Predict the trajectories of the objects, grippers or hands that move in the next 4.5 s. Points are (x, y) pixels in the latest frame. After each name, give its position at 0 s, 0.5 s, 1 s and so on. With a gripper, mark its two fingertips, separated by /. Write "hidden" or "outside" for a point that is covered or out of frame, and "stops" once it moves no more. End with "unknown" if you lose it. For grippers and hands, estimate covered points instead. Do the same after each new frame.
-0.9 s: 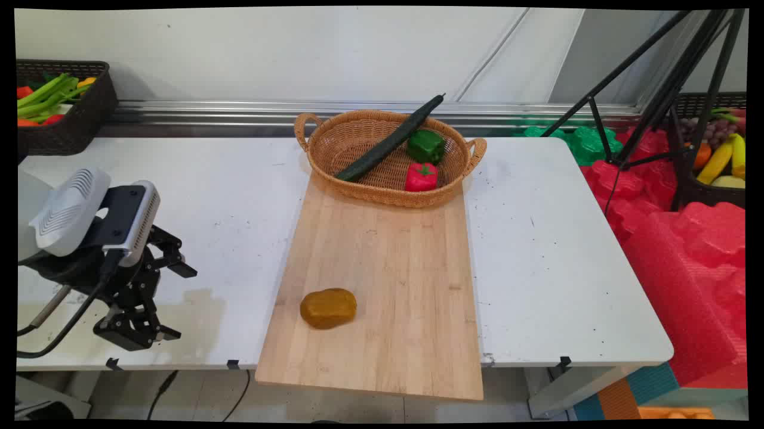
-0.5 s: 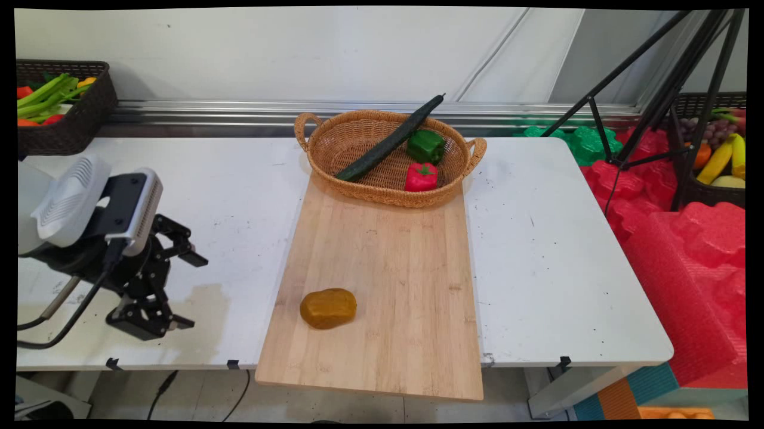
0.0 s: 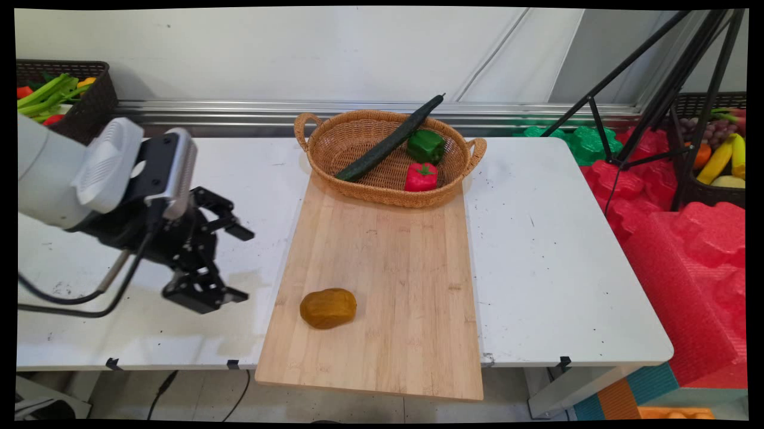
brown potato: (328, 309) (328, 309) (328, 309) (329, 308) (337, 296) (365, 214) (393, 132) (384, 122) (369, 122) (362, 123)
black robot gripper: (253, 236)/(248, 297) (295, 247)/(294, 304) (322, 269)/(325, 321) (331, 280)/(335, 325) (343, 279)/(347, 310) (370, 201)/(376, 226) (397, 122)/(406, 142) (390, 113)/(397, 130) (377, 114)/(383, 129) (370, 114)/(376, 129)

